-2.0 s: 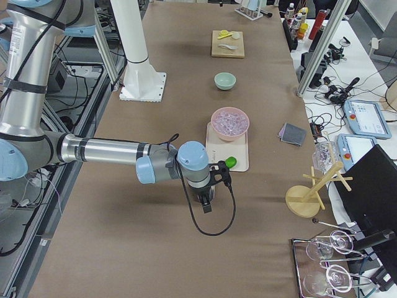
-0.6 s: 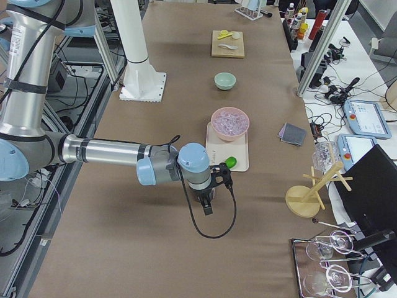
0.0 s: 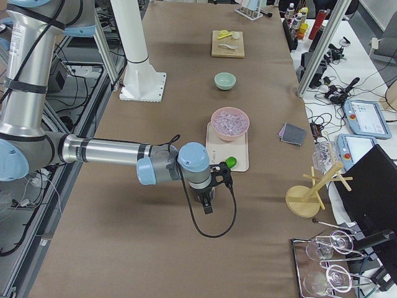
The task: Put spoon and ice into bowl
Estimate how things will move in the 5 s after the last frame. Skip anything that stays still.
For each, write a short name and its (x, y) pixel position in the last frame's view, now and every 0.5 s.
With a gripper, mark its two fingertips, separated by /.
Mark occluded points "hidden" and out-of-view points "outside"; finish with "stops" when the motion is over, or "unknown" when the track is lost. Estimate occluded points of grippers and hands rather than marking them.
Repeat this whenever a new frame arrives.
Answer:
white spoon: (228, 47) (228, 47) (228, 47) (228, 47) (228, 47) (228, 47) (228, 48) (229, 55) (227, 63) (224, 70) (221, 77)
left gripper (foreground arm): (207, 214)/(211, 212) (212, 204)/(217, 202) (221, 186)/(226, 185) (232, 162)/(236, 161) (234, 145)/(238, 144) (232, 139)/(237, 138) (231, 134)/(236, 133) (232, 131)/(236, 130) (232, 128)/(236, 127) (231, 126)/(236, 125) (231, 124)/(235, 123)
right gripper (background arm): (221, 6)/(221, 5) (222, 8)/(222, 7) (225, 20)/(226, 18) (229, 38)/(230, 36) (228, 47)/(228, 45) (227, 47)/(227, 45) (226, 49)/(226, 47) (226, 56)/(226, 54) (226, 60)/(226, 58) stops

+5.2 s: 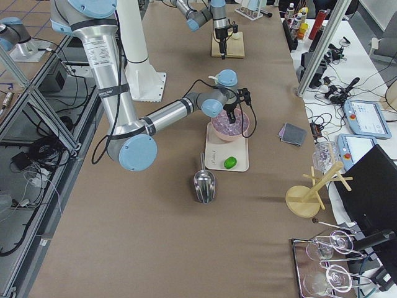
clear ice cube: (235, 120) (235, 120) (235, 120) (235, 120) (236, 119) (236, 113) (229, 93) (226, 85) (224, 82) stops
left gripper (foreground arm): (231, 124)/(235, 122) (232, 122)/(237, 120) (233, 121)/(239, 117) (233, 121)/(239, 118) (233, 120)/(240, 117) (234, 114)/(239, 111) (227, 94)/(232, 92) (224, 85)/(227, 83) (222, 82)/(225, 81) (222, 96)/(224, 95) (224, 141)/(228, 140)
right gripper (background arm): (223, 60)/(224, 57) (223, 56)/(223, 54) (222, 53)/(223, 51) (223, 53)/(223, 51) (224, 53)/(224, 51) (225, 50)/(226, 48) (227, 39)/(228, 37) (228, 34)/(228, 33) (228, 34)/(229, 32) (227, 30)/(228, 28) (223, 19)/(223, 17)

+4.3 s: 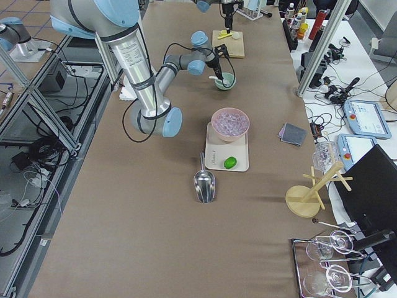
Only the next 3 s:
left gripper (foreground arm): (221, 80)/(223, 79) (223, 126)/(227, 125) (226, 171)/(230, 170) (223, 212)/(228, 210) (222, 221)/(227, 220) stops
right gripper (background arm): (228, 34)/(229, 32) (224, 23)/(225, 21) (220, 12)/(221, 10) (215, 5)/(216, 4) (213, 5)/(214, 4) stops

